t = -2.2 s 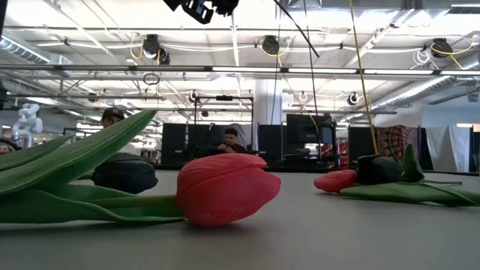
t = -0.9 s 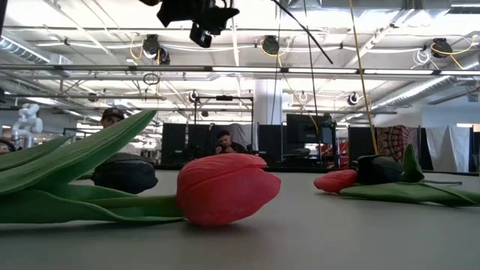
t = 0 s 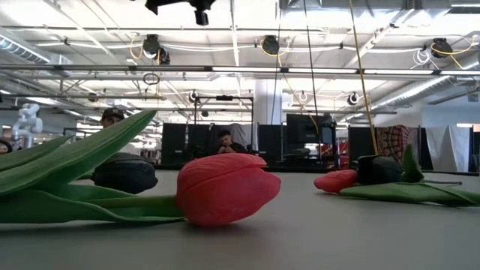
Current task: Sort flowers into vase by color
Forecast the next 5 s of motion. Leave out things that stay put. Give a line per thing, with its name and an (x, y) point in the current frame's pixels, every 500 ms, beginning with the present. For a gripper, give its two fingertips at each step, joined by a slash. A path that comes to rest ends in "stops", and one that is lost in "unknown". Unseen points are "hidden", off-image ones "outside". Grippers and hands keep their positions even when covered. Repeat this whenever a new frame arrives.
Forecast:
black tulip with green leaves: hidden hidden hidden (468, 10) (456, 17) (429, 22) (445, 22) hidden hidden hidden hidden

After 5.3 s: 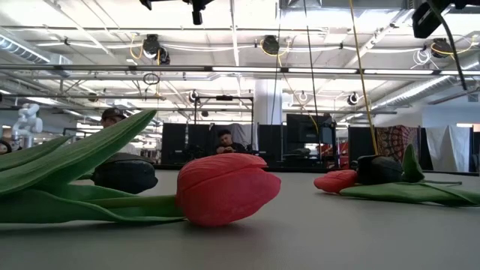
black tulip with green leaves: (443, 21) (451, 19) (460, 16) (463, 12) (453, 13) (448, 12) (445, 14) (441, 23) (443, 35) (443, 39) (443, 40)
robot's right gripper: outside outside outside outside outside outside outside outside/(411, 8) outside outside outside

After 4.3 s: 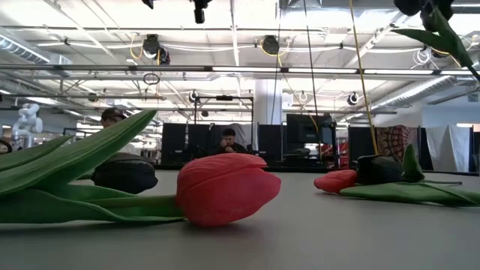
robot's right gripper: outside outside outside outside outside outside outside outside outside (344, 27)/(343, 25) (330, 63)/(328, 62)

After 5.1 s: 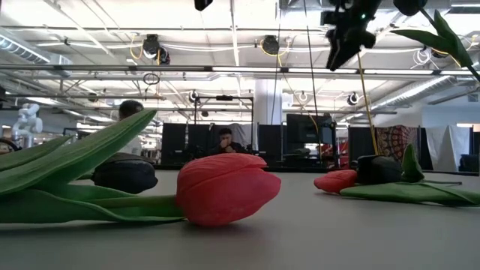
robot's right gripper: (330, 71)/(327, 69) (331, 90)/(323, 89) (327, 89)/(316, 88) (330, 94)/(316, 94) (349, 112)/(332, 114) (351, 139)/(332, 139) (357, 160)/(337, 159) (361, 173)/(341, 170) (358, 177)/(339, 174) (357, 183)/(338, 180) (352, 183)/(349, 182)

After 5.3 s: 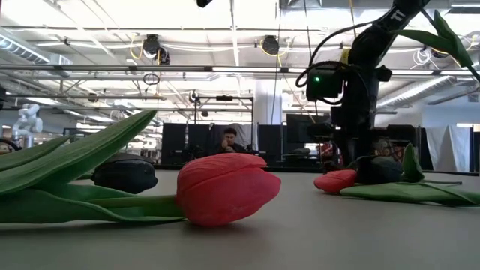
black tulip with green leaves: (351, 173) (340, 157) (317, 92) (335, 60) (361, 35) (393, 22) (422, 25) (439, 30) hidden hidden (464, 9)
robot's left gripper: outside outside outside outside outside outside outside (230, 3)/outside stops
robot's right gripper: (348, 181)/(347, 181) (339, 158)/(339, 158) (322, 102)/(322, 102) (337, 64)/(337, 64) (354, 38)/(354, 38) (385, 9)/(385, 9) outside outside outside outside outside

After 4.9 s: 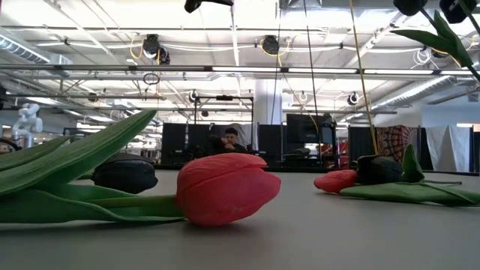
black tulip with green leaves: (465, 9) (457, 11) (455, 12) (451, 21) (451, 25) (451, 29) stops
robot's left gripper: (230, 3)/outside (230, 3)/outside (230, 3)/outside (230, 3)/outside (230, 3)/outside (230, 3)/outside (230, 3)/outside (231, 1)/outside (208, 12)/outside (188, 27)/(199, 9) (162, 56)/(174, 40)
robot's right gripper: outside outside outside outside outside/(446, 18) outside outside outside/(380, 4) outside/(368, 9) outside/(377, 1) outside

